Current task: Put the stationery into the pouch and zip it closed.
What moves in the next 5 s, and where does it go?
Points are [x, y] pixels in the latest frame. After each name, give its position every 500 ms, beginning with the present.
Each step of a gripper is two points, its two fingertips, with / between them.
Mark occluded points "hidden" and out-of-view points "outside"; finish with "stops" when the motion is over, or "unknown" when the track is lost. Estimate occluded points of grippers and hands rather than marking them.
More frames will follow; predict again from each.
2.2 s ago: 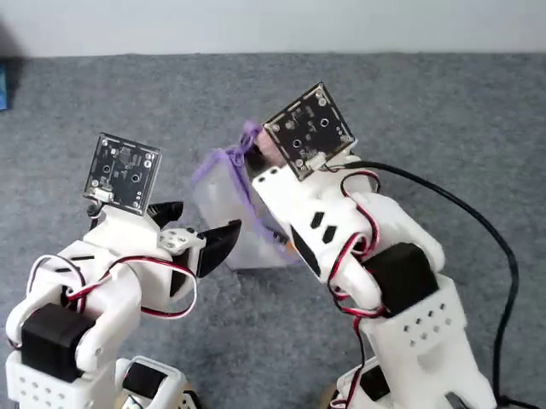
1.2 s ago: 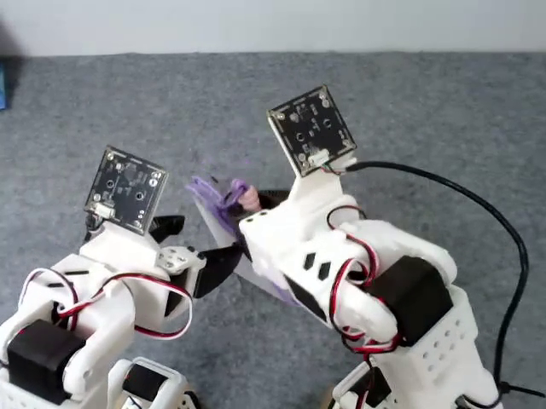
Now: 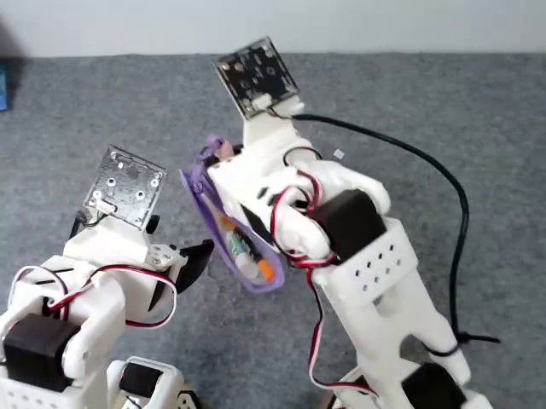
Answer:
clear pouch with purple zipper: [232, 230] [233, 215] [233, 201] [232, 190] [225, 196] [223, 196] [224, 193] [226, 190] [223, 184] [218, 176] [231, 184]
orange and black marker: [246, 246] [246, 236] [246, 225] [245, 219] [236, 233] [232, 234] [231, 226] [229, 218] [228, 212] [228, 208] hidden
green and white glue stick: [242, 256] [240, 245] [238, 235] [234, 229] [225, 242] [221, 240] [220, 229] [220, 218] [218, 214] [217, 216] hidden
left gripper: [159, 218]/[212, 242] [157, 213]/[205, 232] [155, 208]/[198, 222] [154, 205]/[193, 214] [155, 208]/[195, 216] [161, 208]/[201, 217] [170, 207]/[210, 215] [179, 206]/[218, 214] [170, 205]/[209, 213] [148, 205]/[187, 211] [198, 196]/[235, 206]
right gripper: [207, 161]/[217, 153] [210, 146]/[220, 138] [213, 131]/[223, 123] [216, 120]/[225, 112] [218, 126]/[226, 117] [222, 127]/[230, 119] [228, 126]/[236, 117] [234, 125]/[242, 116] [231, 117]/[239, 109] [222, 105]/[230, 97] [209, 115]/[217, 108]

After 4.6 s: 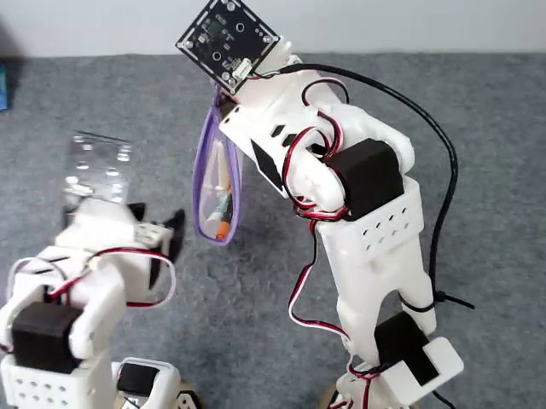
clear pouch with purple zipper: [217, 175] [235, 186] [243, 206] [222, 217] [227, 239] [233, 262] [230, 282] [214, 279] [226, 239] [233, 213] [235, 223]
orange and black marker: [228, 207] hidden hidden hidden hidden hidden [241, 296] [215, 294] [233, 256] [249, 235] hidden
green and white glue stick: [217, 216] hidden hidden hidden hidden hidden [230, 296] [205, 289] [211, 268] hidden hidden
left gripper: [144, 205]/[183, 210] [212, 194]/[248, 204] [214, 200]/[249, 210] [143, 179]/[183, 185] [147, 187]/[188, 207] [151, 196]/[194, 228] [157, 204]/[201, 246] [163, 208]/[209, 240] [165, 211]/[219, 234] [173, 212]/[230, 239] [165, 204]/[220, 232]
right gripper: [220, 102]/[229, 95] [206, 118]/[214, 111] [218, 153]/[226, 144] [198, 168]/[206, 159] [202, 196]/[210, 187] [206, 225]/[214, 215] [209, 248]/[218, 238] [222, 228]/[231, 218] [236, 175]/[247, 165] [223, 163]/[233, 153] [207, 211]/[217, 202]

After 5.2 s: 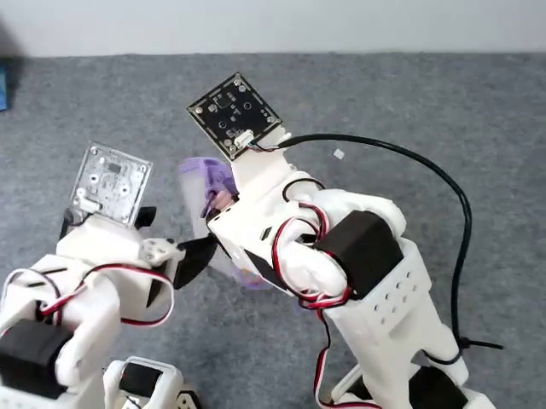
clear pouch with purple zipper: [239, 230] [239, 226] [218, 211] [188, 192] [179, 198] [176, 206] [171, 217] [166, 226] [169, 223] [168, 226] [161, 236]
orange and black marker: [237, 251] [230, 249] [222, 232] hidden hidden hidden hidden hidden hidden hidden hidden
left gripper: [156, 210]/[215, 236] [111, 209]/[171, 227] [118, 223]/[188, 242] [179, 226]/[246, 251] [160, 226]/[230, 253] [122, 226]/[181, 249] [96, 216]/[155, 239] [102, 208]/[164, 235] [120, 209]/[179, 240] [135, 218]/[186, 251] [149, 219]/[182, 245]
right gripper: [208, 214]/[218, 204] [202, 210]/[212, 201] [179, 183]/[189, 173] [179, 176]/[189, 165] [174, 187]/[184, 176] [176, 193]/[185, 182] [175, 209]/[184, 199] [174, 223]/[183, 213] [178, 228]/[186, 218] [179, 237]/[187, 227] [184, 216]/[192, 205]

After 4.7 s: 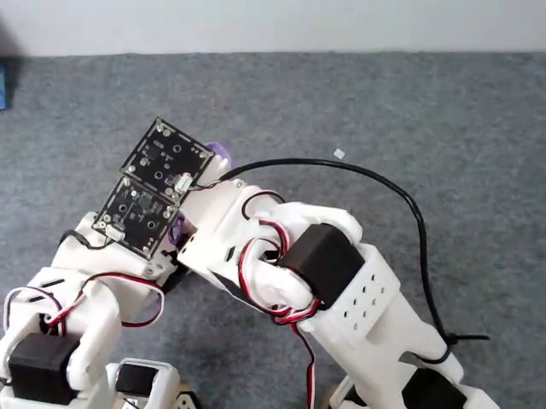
clear pouch with purple zipper: [166, 228] [157, 241] [149, 251] [149, 246] [149, 238] [150, 231] [137, 228] [183, 241] [243, 250] [260, 252] [260, 253]
orange and black marker: hidden hidden [160, 214] [158, 207] [157, 198] hidden hidden [217, 222] [253, 242] [276, 255] [276, 254]
green and white glue stick: hidden hidden hidden hidden hidden [170, 217] [156, 219] [178, 224] [226, 237] [246, 243] [247, 242]
left gripper: [145, 223]/[189, 260] [152, 217]/[178, 235] [156, 209]/[166, 212] [146, 200]/[157, 203] [134, 197]/[149, 201] [122, 205]/[141, 209] [104, 220]/[126, 223] [98, 228]/[159, 242] [101, 232]/[187, 255] [116, 236]/[194, 257] [115, 248]/[166, 260]
right gripper: [178, 241]/[186, 231] [188, 199]/[196, 188] [195, 161]/[204, 150] [189, 146]/[199, 133] [195, 129]/[205, 114] [207, 112]/[216, 100] [240, 99]/[247, 90] [279, 89]/[287, 81] [309, 87]/[323, 77] [339, 105]/[360, 94] [360, 146]/[380, 136]

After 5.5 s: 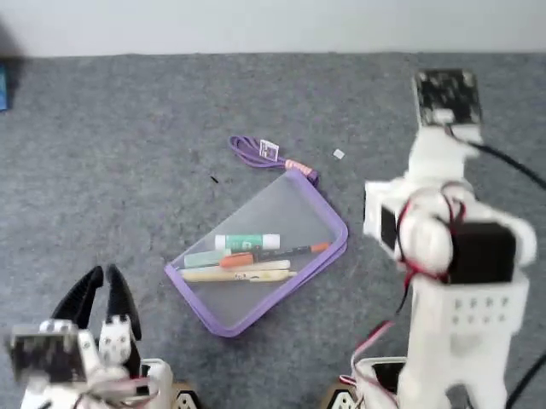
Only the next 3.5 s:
left gripper: [99, 268]/[112, 265] [120, 246]/[127, 246] [144, 251]/[150, 251] [151, 274]/[157, 275] stops
right gripper: [375, 194]/[388, 187] [366, 233]/[373, 230] [350, 273]/[356, 269] [344, 293]/[350, 291] stops

